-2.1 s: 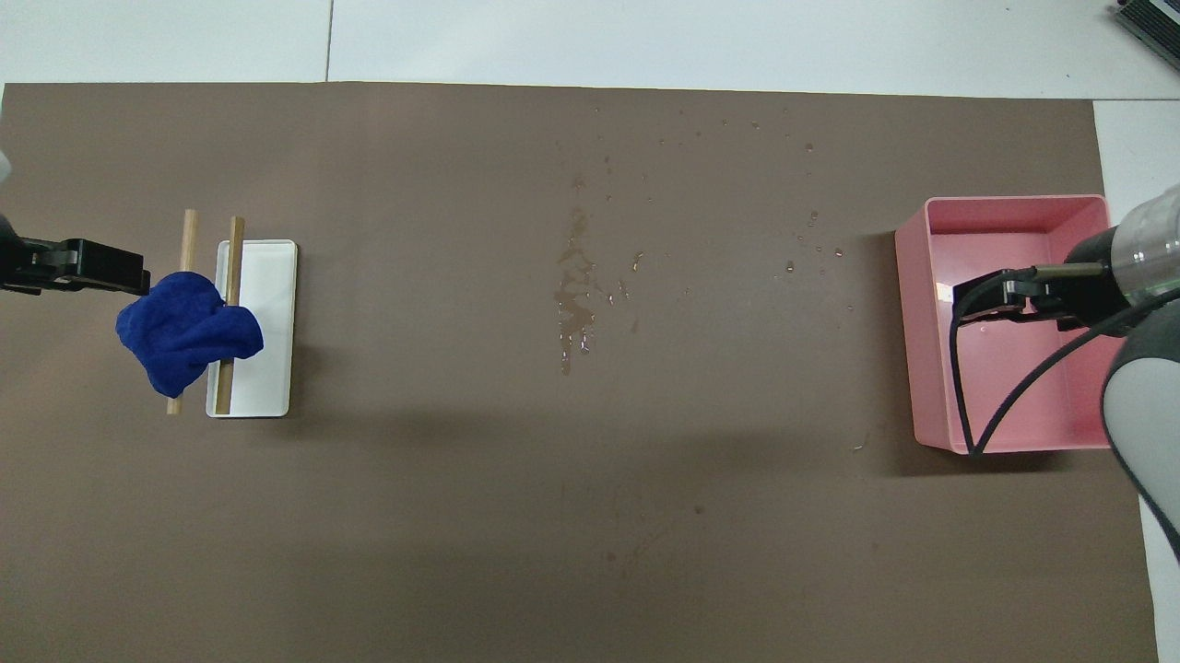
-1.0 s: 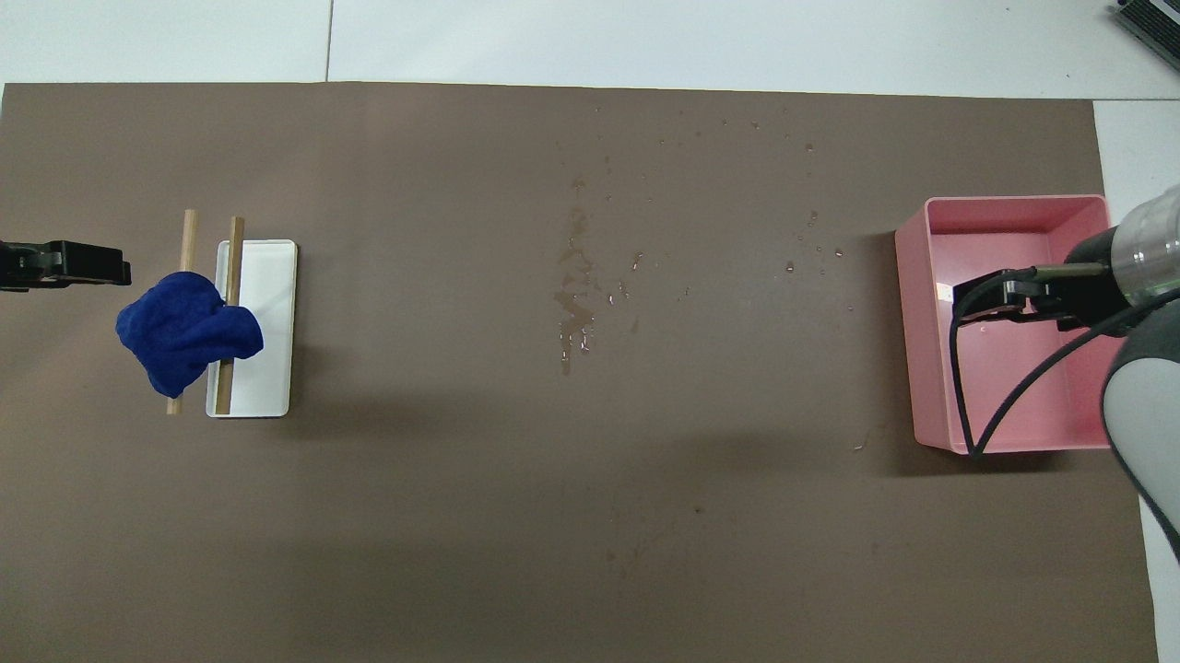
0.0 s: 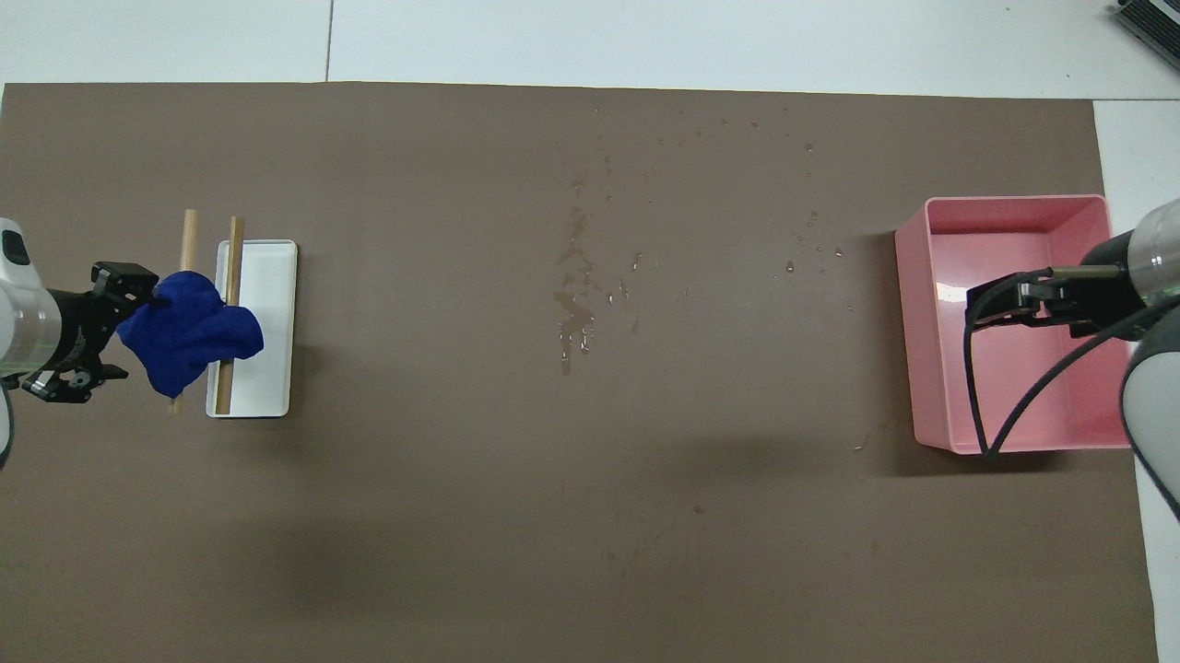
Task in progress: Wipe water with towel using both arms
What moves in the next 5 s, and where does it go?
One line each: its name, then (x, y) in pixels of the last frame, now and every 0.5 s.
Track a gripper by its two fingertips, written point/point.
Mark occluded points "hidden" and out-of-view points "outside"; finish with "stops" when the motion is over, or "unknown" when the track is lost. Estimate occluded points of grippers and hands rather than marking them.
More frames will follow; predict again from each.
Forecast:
blue towel: (186, 331) (192, 333) (219, 330) (322, 308) (456, 288) (535, 257) (611, 264) (625, 277) (617, 278) (605, 263) (646, 189)
robot's left gripper: (159, 298)/(119, 366) (175, 300)/(151, 355) (195, 308)/(187, 329) (295, 285)/(293, 304) (435, 259)/(439, 280) (500, 233)/(509, 255) (596, 243)/(609, 266) (618, 259)/(630, 281) (588, 233)/(616, 289) (420, 173)/(458, 276) (284, 204)/(269, 305)
robot's right gripper: (1071, 327)/(972, 321) (1072, 326)/(973, 320) (1058, 324)/(959, 314) (991, 323)/(902, 292) (846, 315)/(779, 243) (697, 315)/(665, 219) (646, 335)/(616, 240) (643, 329)/(617, 246) (629, 292)/(625, 278) (637, 280)/(633, 267) (672, 189)/(670, 177)

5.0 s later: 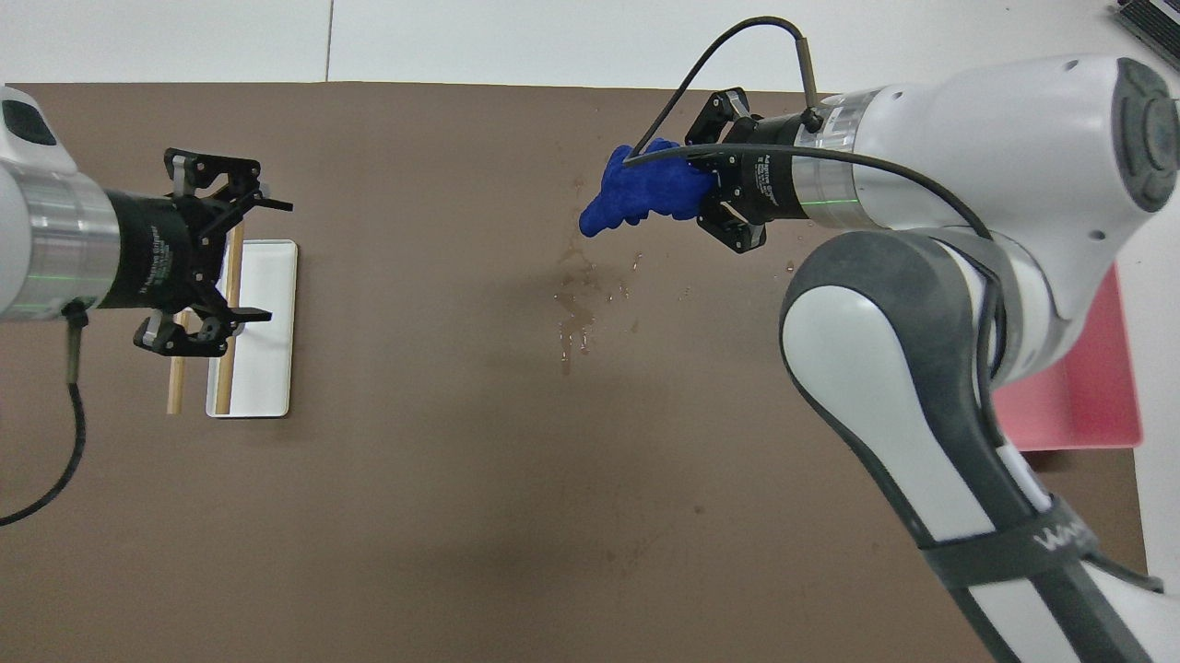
blue towel: (647, 188) (615, 154) (578, 195) (560, 223) (568, 267) (598, 317) (640, 326) (640, 326) (561, 358) (548, 385) (568, 401)
robot's left gripper: (282, 204)/(266, 305) (240, 241)/(178, 316) (195, 304)/(98, 332) (199, 282)/(96, 287) (161, 299)/(53, 299) (161, 307)/(54, 307) (148, 293)/(40, 295) (149, 279)/(45, 285) stops
robot's right gripper: (672, 188)/(670, 175) (637, 145)/(633, 136) (585, 183)/(579, 177) (558, 226)/(552, 221) (577, 283)/(571, 278) (610, 335)/(603, 330) (664, 335)/(656, 333) (669, 334)/(662, 331) (558, 361)/(550, 357) (539, 386)/(532, 381) (580, 404)/(573, 400)

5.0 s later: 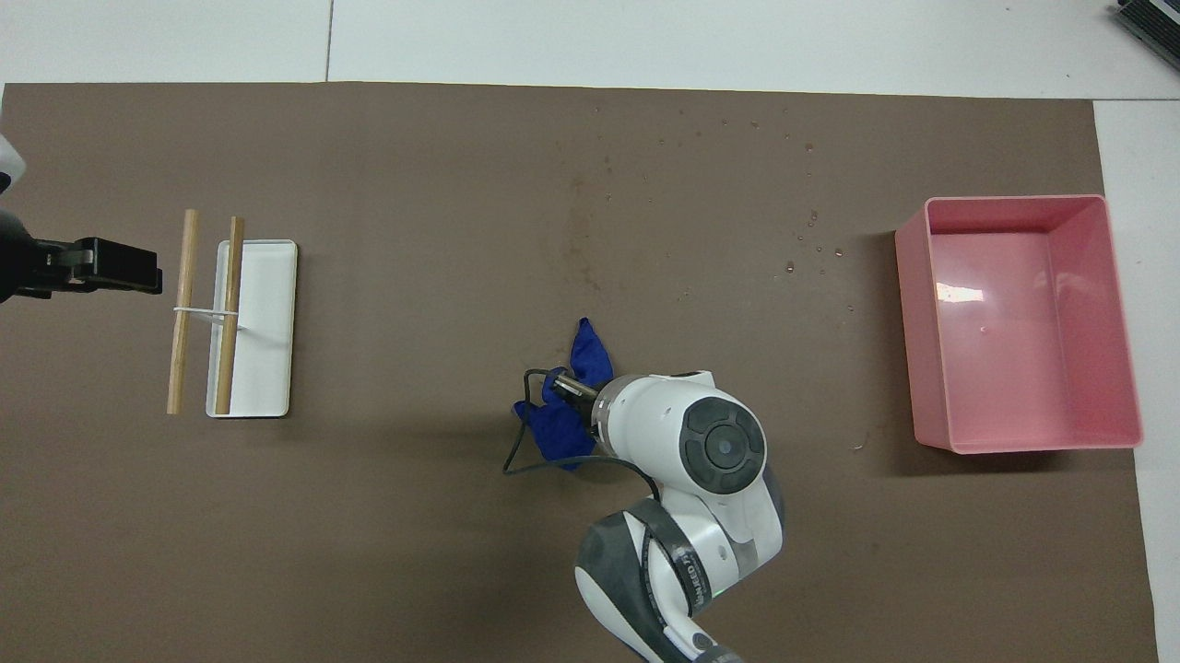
blue towel: (568, 402) (650, 376) (881, 336) (1025, 347) (1004, 382) stops
robot's right gripper: (581, 404)/(574, 399) (660, 367)/(652, 363) (901, 317)/(892, 314) (1054, 329)/(1045, 325) (1036, 369)/(1002, 353) (1055, 329)/(978, 317) (1033, 294)/(940, 291) (1067, 286)/(963, 280) (1081, 303)/(978, 295) stops

